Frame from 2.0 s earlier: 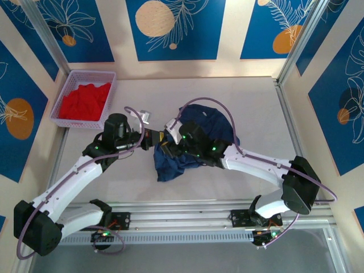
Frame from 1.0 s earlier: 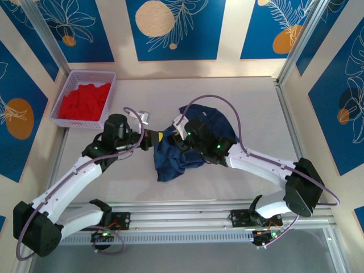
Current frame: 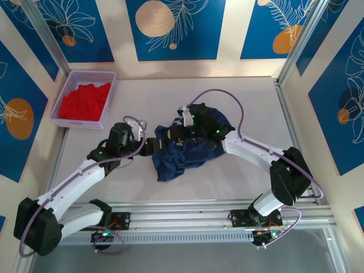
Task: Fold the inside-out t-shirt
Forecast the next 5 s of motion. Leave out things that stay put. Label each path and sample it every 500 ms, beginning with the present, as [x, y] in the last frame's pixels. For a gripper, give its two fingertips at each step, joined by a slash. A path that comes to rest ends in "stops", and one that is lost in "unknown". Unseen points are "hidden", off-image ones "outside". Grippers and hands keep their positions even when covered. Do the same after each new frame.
navy blue t-shirt: [193, 142] [193, 142] [192, 139] [191, 136] [192, 138] [194, 141] [195, 145] [196, 147] [195, 147] [191, 136] [187, 126]
robot's left gripper: [151, 142]/[160, 143] [160, 141]/[164, 141] [152, 136]/[152, 136] [150, 130]/[150, 130] [158, 123]/[158, 123] [171, 178]/[171, 178] [167, 181]/[175, 187] [146, 146]/[159, 145] [152, 142]/[163, 139] [165, 137]/[165, 137] [169, 114]/[171, 115]
robot's right gripper: [169, 134]/[169, 134] [169, 133]/[170, 133] [187, 129]/[187, 129] [192, 124]/[193, 124] [193, 113]/[193, 113] [206, 167]/[208, 167] [206, 176]/[216, 174] [204, 149]/[215, 149] [187, 122]/[200, 121] [188, 117]/[188, 117] [207, 108]/[212, 107]

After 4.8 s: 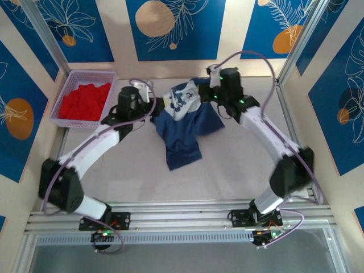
navy blue t-shirt: [188, 118] [187, 138] [186, 138] [185, 139] [183, 142] [182, 147] stops
robot's left gripper: [165, 102]/[165, 102] [162, 156]/[172, 161] [152, 148]/[163, 148] [169, 144]/[179, 145] [177, 136]/[177, 136] [152, 125]/[152, 125] [155, 142]/[155, 142] [157, 135]/[157, 135] [146, 127]/[155, 128] [170, 152]/[181, 155] [178, 141]/[185, 143]
robot's right gripper: [199, 88]/[200, 88] [210, 154]/[222, 153] [185, 135]/[197, 133] [192, 138]/[193, 138] [204, 134]/[205, 134] [221, 128]/[221, 128] [218, 148]/[223, 148] [186, 155]/[196, 148] [188, 139]/[188, 139] [190, 135]/[191, 135] [192, 136]/[193, 136]

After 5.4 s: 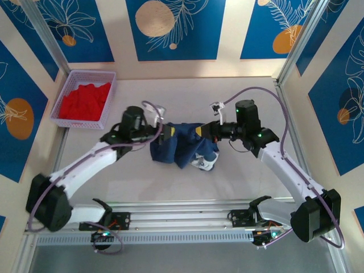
robot's left gripper: [173, 129]/[173, 129] [148, 127]/[160, 129] [176, 141]/[184, 146] [183, 138]/[183, 138] [177, 135]/[177, 135] [176, 137]/[176, 137] [167, 132]/[167, 132] [155, 128]/[163, 131] [167, 134]/[175, 135] [171, 130]/[171, 130] [171, 130]/[171, 130]
robot's right gripper: [197, 130]/[197, 129] [187, 131]/[187, 131] [186, 131]/[186, 131] [193, 129]/[193, 129] [201, 128]/[207, 124] [188, 144]/[194, 138] [193, 139]/[194, 138] [188, 138]/[189, 138] [189, 137]/[189, 136] [199, 134]/[199, 134] [196, 139]/[200, 136]

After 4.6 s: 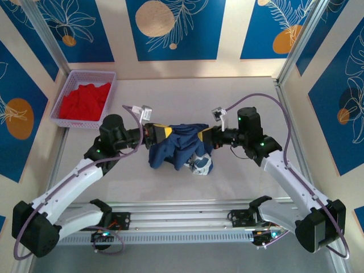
robot's left gripper: [170, 129]/[170, 129] [171, 130]/[171, 130] [172, 131]/[172, 131] [171, 132]/[171, 132] [165, 131]/[165, 131] [161, 131]/[171, 139] [169, 137]/[171, 139] [177, 136]/[179, 138] [180, 130]/[183, 134] [183, 130]/[183, 130] [178, 127]/[178, 127]
robot's right gripper: [198, 134]/[199, 134] [195, 140]/[200, 136] [185, 140]/[190, 133] [187, 137]/[193, 129] [190, 127]/[190, 127] [187, 130]/[187, 129] [190, 127]/[190, 127] [189, 128]/[190, 128] [189, 128]/[190, 128] [191, 126]/[192, 126] [191, 132]/[198, 127]

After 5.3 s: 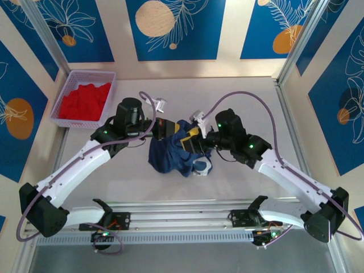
robot's left gripper: [178, 126]/[178, 126] [173, 123]/[177, 124] [167, 129]/[175, 132] [180, 131]/[180, 131] [172, 126]/[172, 126] [174, 127]/[174, 127] [173, 129]/[173, 129] [173, 129]/[173, 129] [173, 130]/[173, 130] [154, 123]/[163, 125] [170, 133]/[175, 136]
robot's right gripper: [182, 141]/[187, 135] [188, 133]/[188, 133] [195, 130]/[195, 130] [198, 127]/[198, 127] [210, 123]/[210, 123] [196, 137]/[202, 133] [187, 138]/[196, 127] [187, 135]/[194, 126] [187, 129]/[187, 128] [186, 122]/[186, 122] [183, 120]/[184, 120]

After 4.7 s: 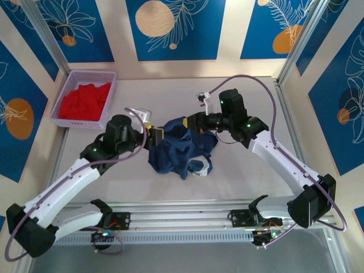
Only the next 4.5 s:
robot's left gripper: [154, 128]/[162, 131] [171, 129]/[178, 132] [182, 122]/[184, 123] [180, 132]/[180, 132] [163, 120]/[163, 120] [156, 126]/[165, 130] [165, 123]/[177, 130] [167, 121]/[179, 129] [162, 123]/[174, 131] [156, 126]/[163, 129]
robot's right gripper: [184, 122]/[184, 122] [184, 120]/[184, 120] [188, 120]/[189, 120] [196, 119]/[196, 119] [191, 119]/[191, 118] [181, 120]/[181, 120] [180, 124]/[180, 124] [181, 125]/[181, 125] [181, 123]/[181, 123] [184, 121]/[184, 121]

